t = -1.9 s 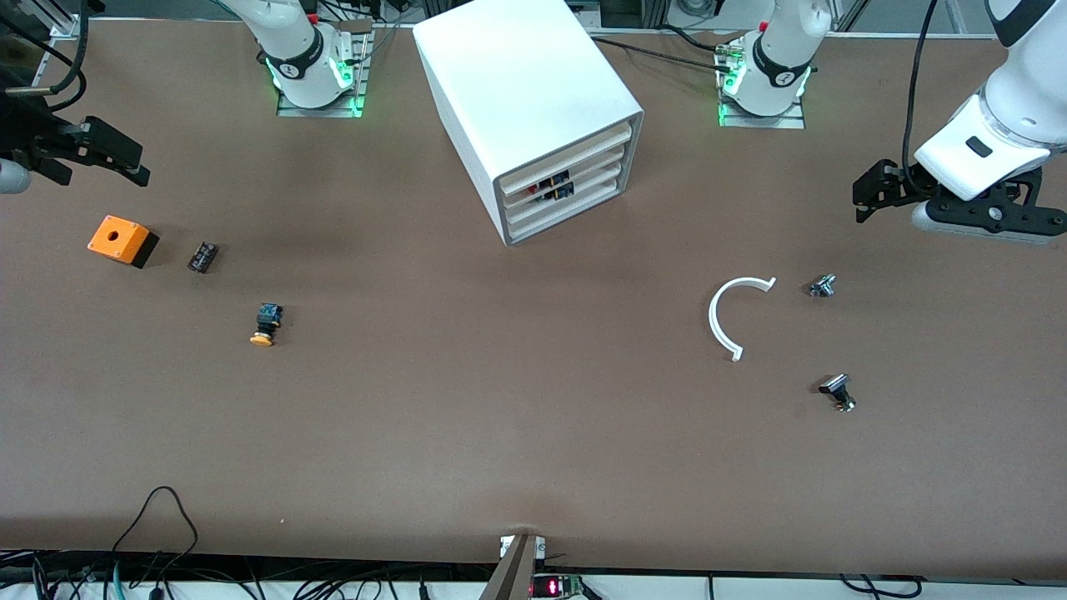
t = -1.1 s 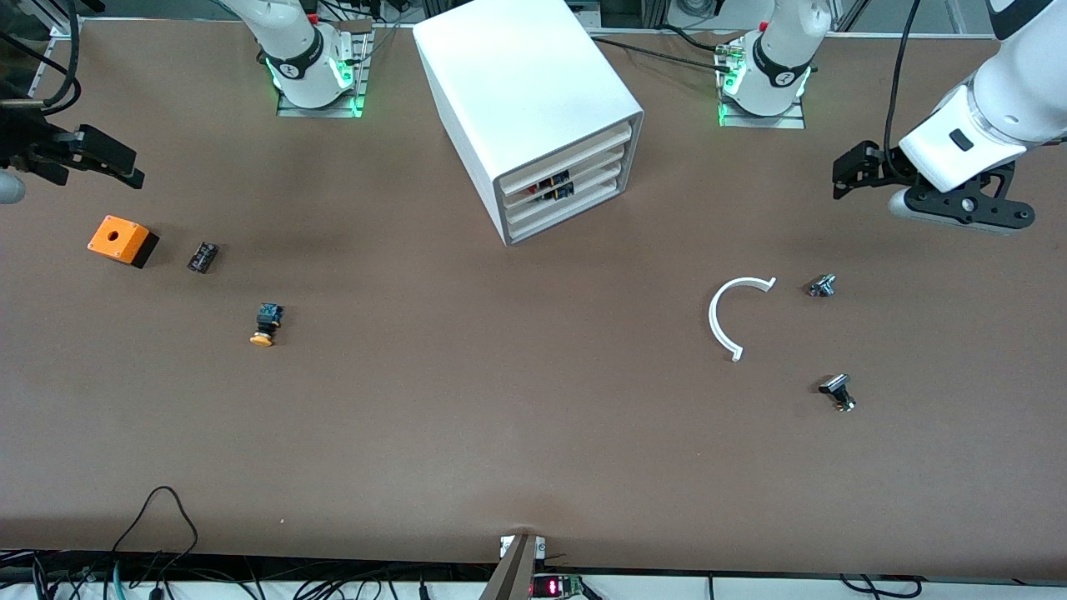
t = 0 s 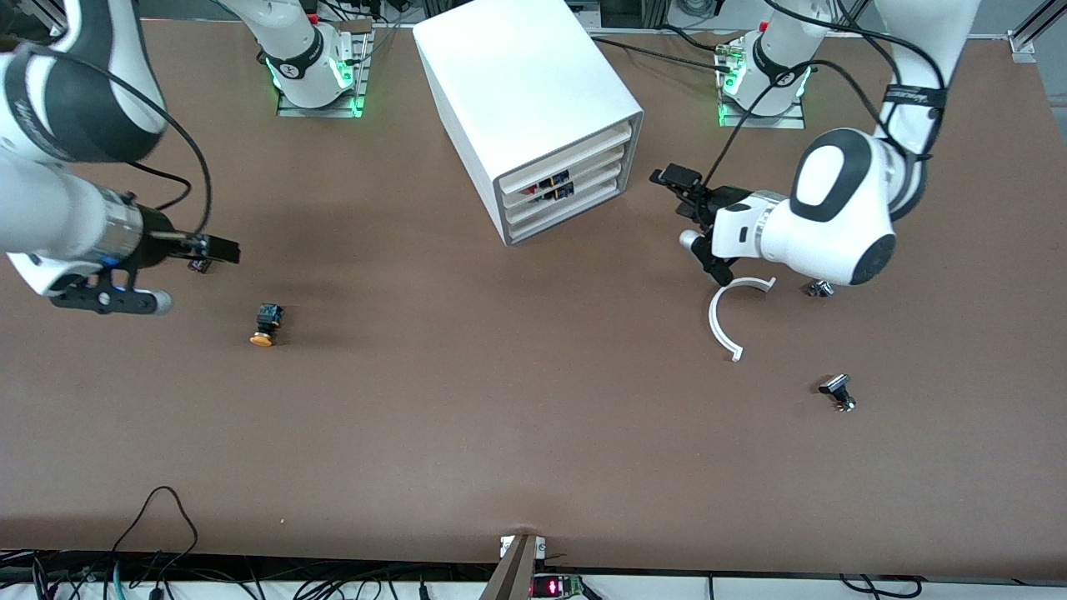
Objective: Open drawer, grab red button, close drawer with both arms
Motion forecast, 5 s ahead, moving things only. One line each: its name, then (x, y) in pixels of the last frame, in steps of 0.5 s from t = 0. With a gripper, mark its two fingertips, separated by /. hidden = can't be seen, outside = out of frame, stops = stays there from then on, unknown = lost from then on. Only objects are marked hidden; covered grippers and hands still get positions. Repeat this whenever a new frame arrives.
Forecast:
red push button: (547, 182) (547, 182) (547, 182) (547, 182) (547, 182) (547, 182) (555, 199) (567, 225) (579, 251) stops
white drawer: (539, 117) (539, 117) (539, 117) (539, 117) (539, 117) (539, 117) (548, 136) (563, 165) (577, 194) (580, 199) (582, 201)
robot's left gripper: (652, 177)/(676, 207) (609, 173)/(628, 204) (608, 166)/(622, 200) (603, 160)/(615, 196) (597, 160)/(607, 188) (592, 165)/(595, 172) (593, 168)/(595, 173) (622, 218)/(624, 223) (634, 238)/(637, 248) (661, 232)/(674, 267) (697, 221)/(727, 256)
robot's right gripper: (178, 252)/(235, 257) (236, 267)/(288, 283) (272, 266)/(321, 286) (310, 259)/(357, 285) (339, 263)/(383, 293) (385, 268)/(426, 303) (446, 268)/(480, 308) (488, 267)/(517, 309) (550, 225)/(583, 261) (564, 224)/(595, 259) (579, 239)/(609, 272)

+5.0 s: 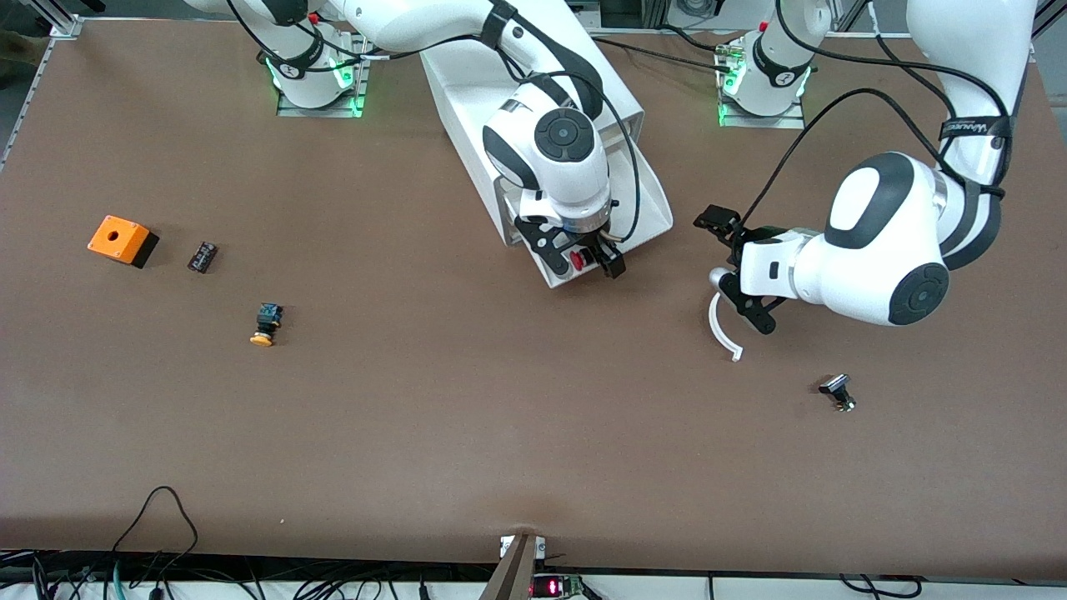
red push button: (584, 257) (585, 257) (561, 265) (462, 294) (364, 323) (317, 339) stops
white drawer: (582, 202) (582, 202) (582, 202) (582, 202) (582, 202) (582, 202) (576, 191) (561, 164) (543, 128) (539, 119) (539, 117)
robot's left gripper: (699, 221)/(729, 255) (760, 234)/(808, 262) (780, 246)/(840, 268) (788, 266)/(849, 284) (731, 290)/(788, 289) (650, 300)/(693, 286) (606, 273)/(647, 256) (581, 232)/(622, 217) (564, 203)/(606, 189) (557, 194)/(599, 180) (566, 195)/(608, 179)
robot's right gripper: (580, 238)/(609, 272) (591, 246)/(604, 260) (571, 252)/(584, 268) (447, 288)/(468, 297) (330, 337)/(352, 336) (301, 343)/(321, 340) (301, 340)/(324, 338) (253, 345)/(301, 340) (193, 310)/(248, 301) (169, 269)/(228, 268) (107, 212)/(174, 213)

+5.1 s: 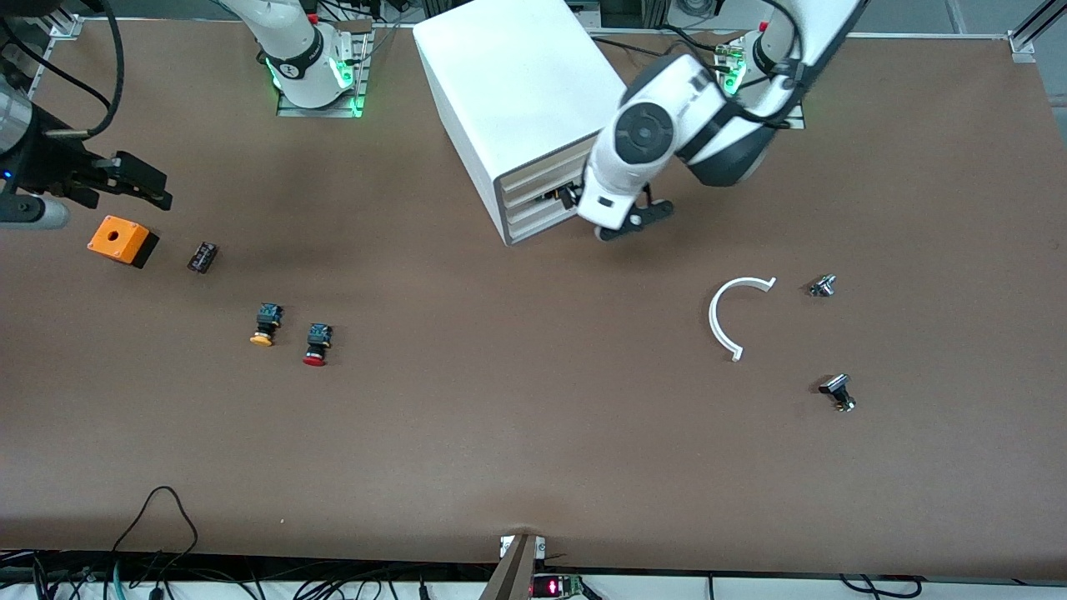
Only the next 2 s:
robot's left gripper: (578, 201)/(621, 183) (709, 245)/(764, 233) (840, 246)/(907, 255) (874, 210)/(944, 218) (870, 212)/(940, 221)
robot's right gripper: (99, 203)/(166, 205) (90, 181)/(158, 185) (107, 182)/(174, 186) stops

